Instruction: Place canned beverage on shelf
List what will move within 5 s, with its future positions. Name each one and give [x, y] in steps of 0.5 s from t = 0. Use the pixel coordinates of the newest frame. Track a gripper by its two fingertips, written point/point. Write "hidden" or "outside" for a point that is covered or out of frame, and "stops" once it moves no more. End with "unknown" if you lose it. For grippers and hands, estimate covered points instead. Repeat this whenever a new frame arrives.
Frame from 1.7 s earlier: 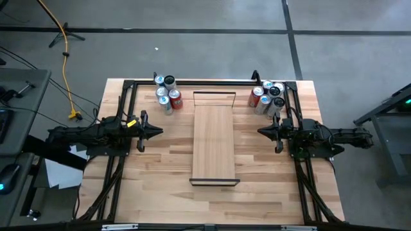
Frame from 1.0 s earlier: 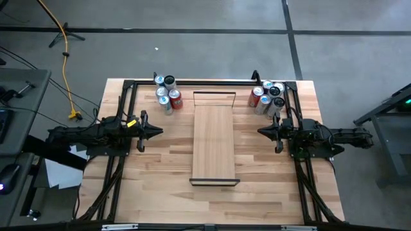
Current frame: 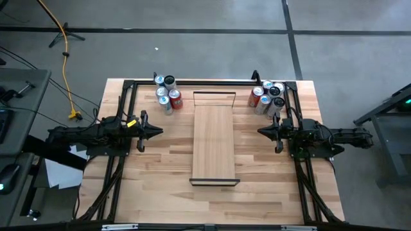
robot's right gripper: [258, 130]/[258, 130] [258, 130]/[258, 130] [258, 130]/[258, 130] [258, 130]/[258, 130] [258, 130]/[258, 130] [258, 130]/[258, 130] [258, 130]/[258, 130] [258, 129]/[258, 129] [281, 102]/[281, 102] [267, 92]/[274, 89] [276, 99]/[288, 101]

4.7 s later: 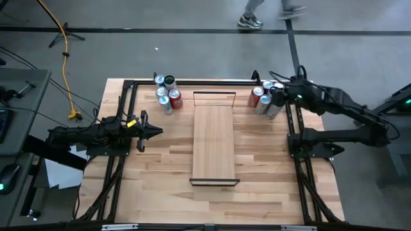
tall silver can with black top: [275, 108] [275, 108] [275, 108] [275, 108] [275, 108] [275, 108] [275, 108] [275, 110] [275, 114] [251, 120] [230, 116]
robot's right gripper: [273, 91]/[284, 90] [275, 100]/[286, 103] [273, 100]/[285, 102] [272, 102]/[283, 103] [272, 102]/[287, 103] [271, 102]/[286, 103] [272, 105]/[287, 105] [271, 106]/[284, 106] [275, 111]/[285, 109] [255, 118]/[260, 112] [234, 118]/[235, 107]

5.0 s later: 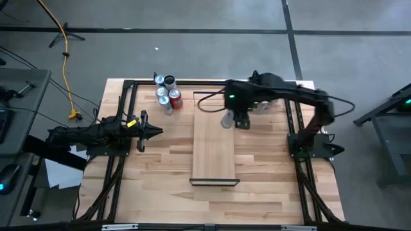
tall silver can with black top: [230, 116] [223, 115] [215, 113] [209, 111] stops
robot's right gripper: [234, 118]/[235, 107] [216, 115]/[214, 104] [214, 114]/[213, 103] [214, 113]/[213, 102] [213, 112]/[213, 101] [213, 116]/[213, 104] [211, 115]/[211, 103] [211, 109]/[211, 94] [214, 101]/[216, 87] [224, 122]/[226, 110] [214, 133]/[217, 123]

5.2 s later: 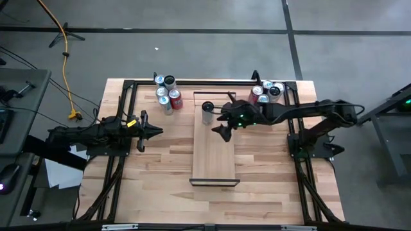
tall silver can with black top: [207, 113] [207, 113] [207, 112] [205, 105] [205, 105] [203, 105] [200, 104] stops
robot's left gripper: [163, 131]/[163, 131] [163, 131]/[163, 131] [163, 131]/[163, 131] [163, 131]/[163, 131] [163, 131]/[163, 131] [163, 131]/[163, 131] [163, 131]/[163, 131] [163, 131]/[163, 131] [163, 131]/[163, 131] [160, 125]/[160, 125] [153, 114]/[153, 114]
robot's right gripper: [212, 129]/[217, 120] [211, 121]/[211, 121] [211, 118]/[211, 118] [212, 108]/[212, 108] [210, 112]/[210, 112] [203, 111]/[203, 111] [206, 111]/[206, 111] [204, 107]/[204, 107] [207, 112]/[207, 112] [225, 107]/[225, 107] [250, 102]/[250, 102]

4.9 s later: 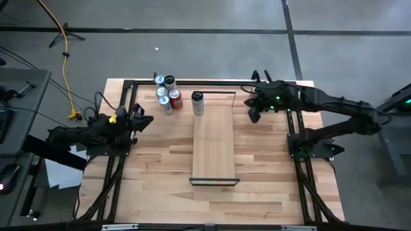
tall silver can with black top: [171, 85] [171, 85] [171, 85] [171, 85] [171, 85] [171, 85] [171, 85] [184, 92] [201, 100] [211, 105] hidden
robot's left gripper: [153, 118]/[153, 118] [157, 93]/[159, 96] [165, 75]/[174, 80] [164, 75]/[174, 78] [166, 80]/[176, 82] [169, 81]/[177, 84] [169, 80]/[176, 83] [168, 63]/[174, 65] [188, 66]/[192, 72] [206, 112]/[208, 121] [210, 119]/[213, 126]
robot's right gripper: [246, 103]/[246, 103] [259, 97]/[259, 97] [261, 99]/[261, 99] [261, 98]/[261, 98] [260, 98]/[260, 98] stops

